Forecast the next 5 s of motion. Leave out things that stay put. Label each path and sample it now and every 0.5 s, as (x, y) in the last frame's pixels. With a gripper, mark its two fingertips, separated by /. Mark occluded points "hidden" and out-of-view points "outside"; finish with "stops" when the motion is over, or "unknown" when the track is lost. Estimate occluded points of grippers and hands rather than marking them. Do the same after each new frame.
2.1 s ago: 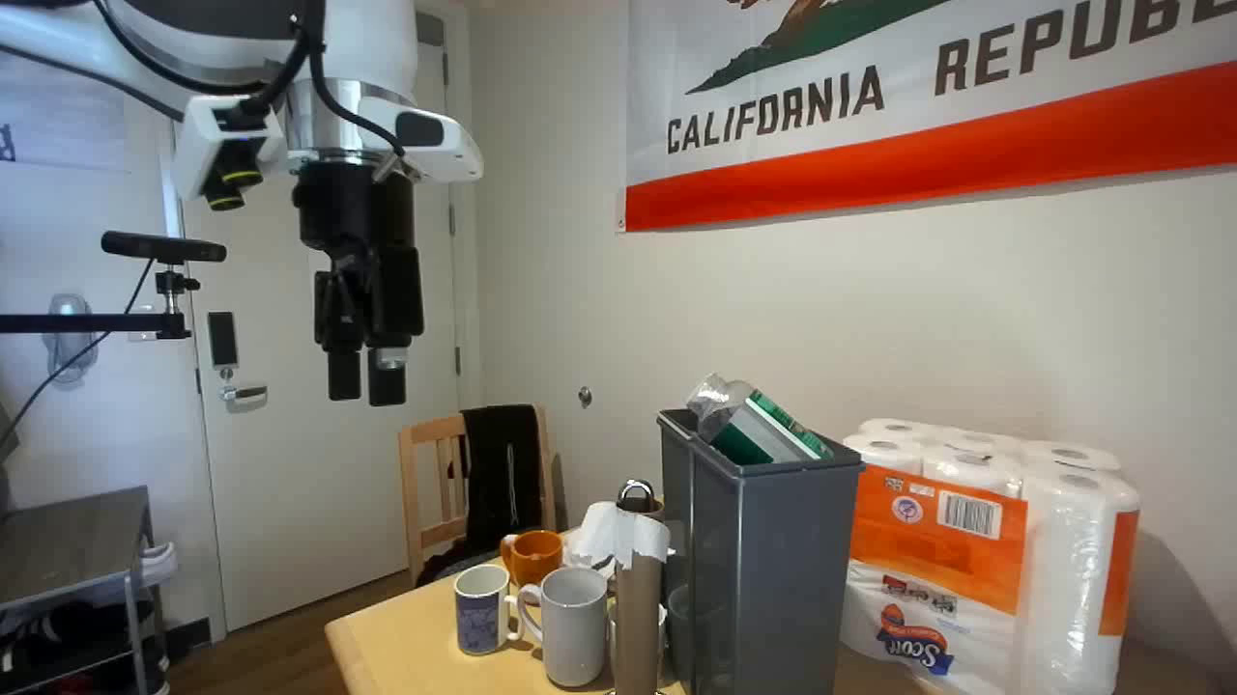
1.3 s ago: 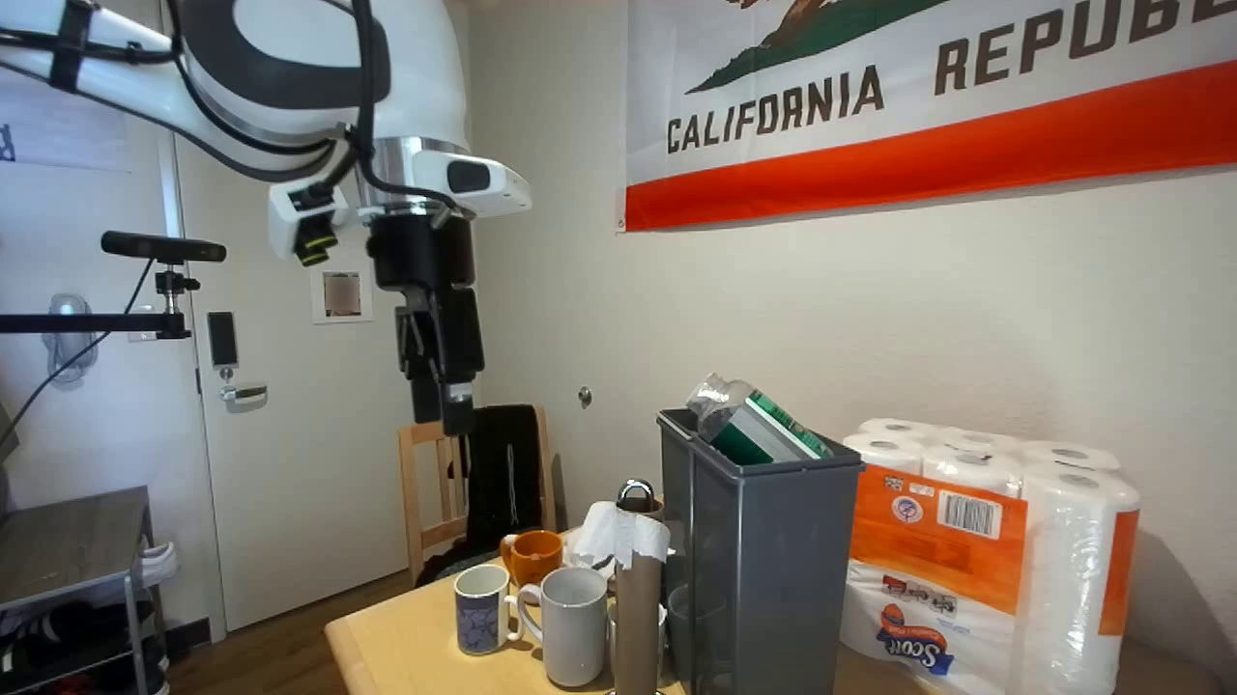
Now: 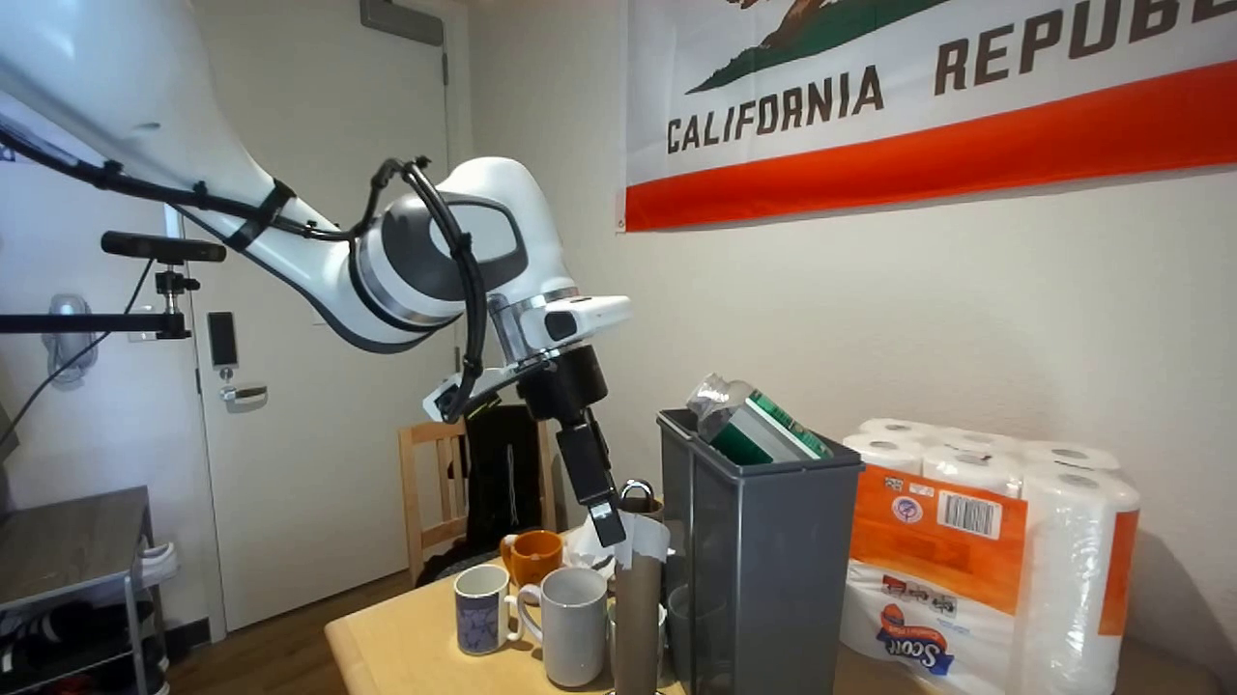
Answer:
cardboard tube with paper towel scrap: (636, 612) (636, 612) (636, 612) (636, 612) (633, 612) (624, 612) (617, 587) (613, 543) (609, 500) (598, 411) (604, 311)
chrome paper towel holder: (636, 608) (636, 608) (636, 608) (636, 608) (633, 609) (624, 610) (617, 605) (614, 595) (611, 584) (604, 596) (602, 603)
gripper: (617, 538)/(612, 507) (614, 551)/(628, 508) (614, 551)/(642, 496) (601, 560)/(635, 502) (592, 575)/(626, 520) (604, 556)/(617, 535) (612, 526)/(613, 525) (621, 488)/(622, 487) (608, 418)/(608, 417) (593, 309)/(593, 309) (584, 198)/(584, 198)

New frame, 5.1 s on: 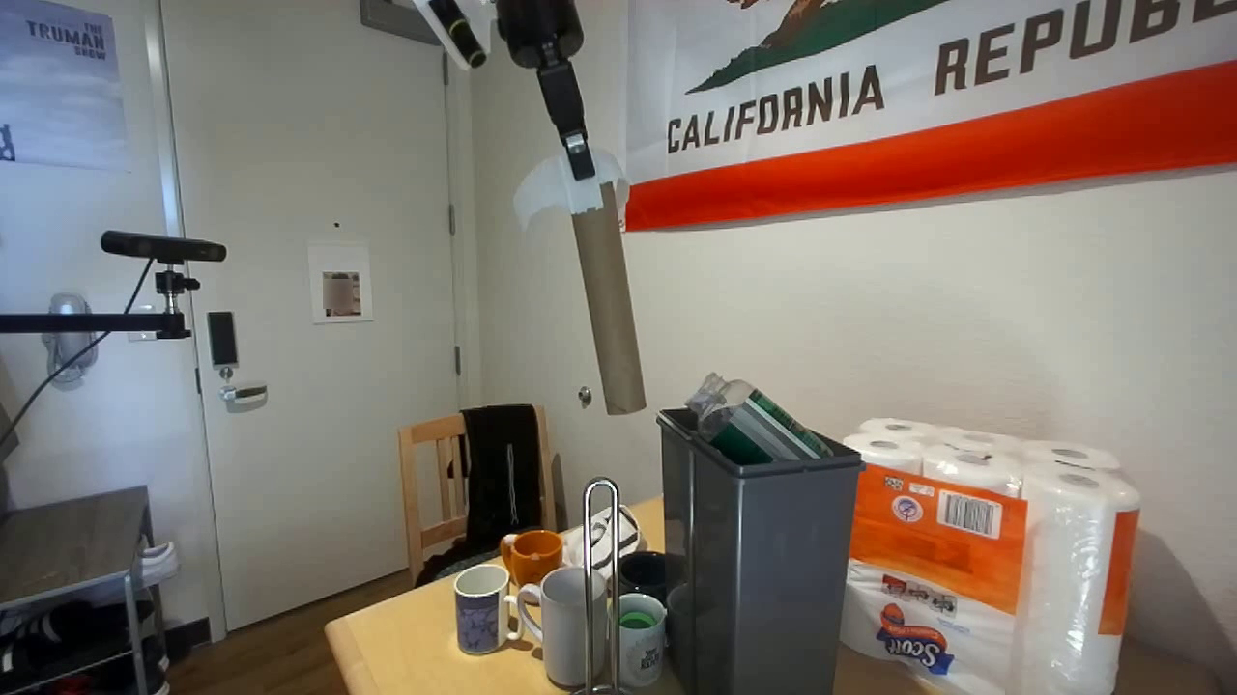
cardboard tube with paper towel scrap: (607, 284) (643, 284) (679, 284) (700, 313) (700, 359) (698, 389) (696, 398) stops
gripper: (588, 178)/(588, 179) (607, 150)/(607, 150) (649, 174)/(649, 175) (667, 223)/(667, 223) (672, 280)/(672, 280) (671, 314)/(671, 314) (667, 338)/(666, 337) (660, 340)/(658, 337) (655, 308)/(654, 308) (649, 258)/(648, 260) (598, 231)/(591, 242)

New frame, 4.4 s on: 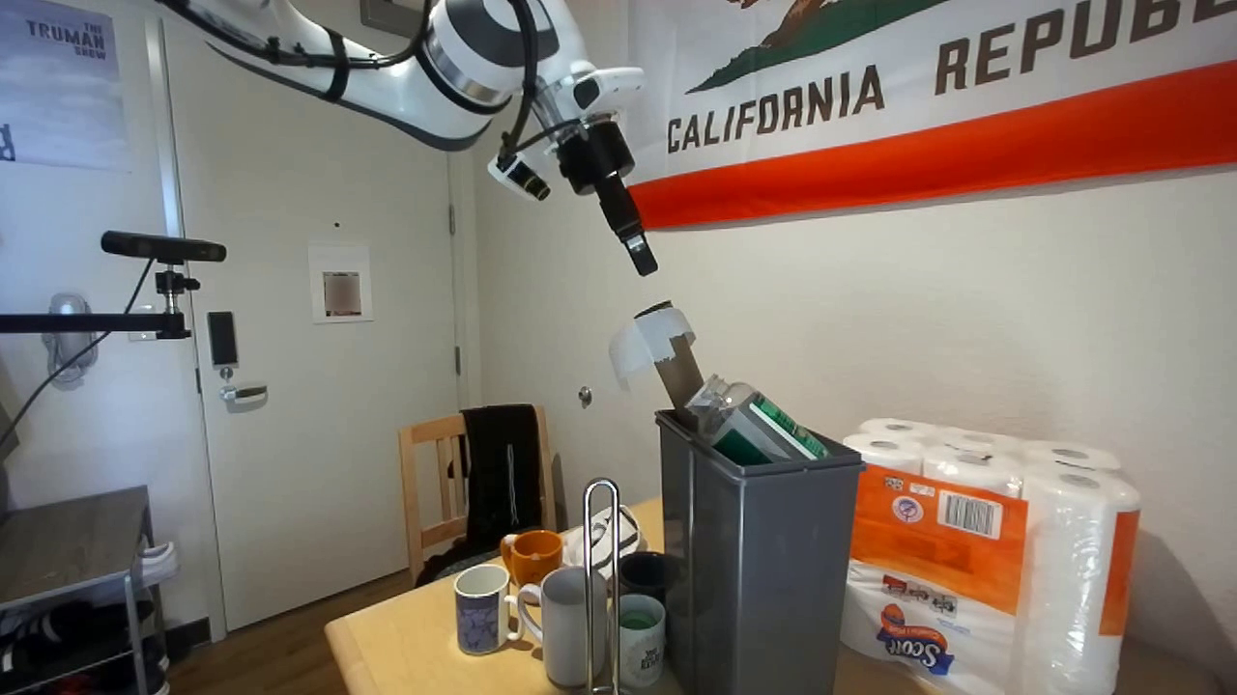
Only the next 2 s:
gripper: (652, 270)/(651, 272) (612, 229)/(607, 239) (546, 264)/(533, 277) (510, 337)/(496, 343) (479, 364)/(467, 369)

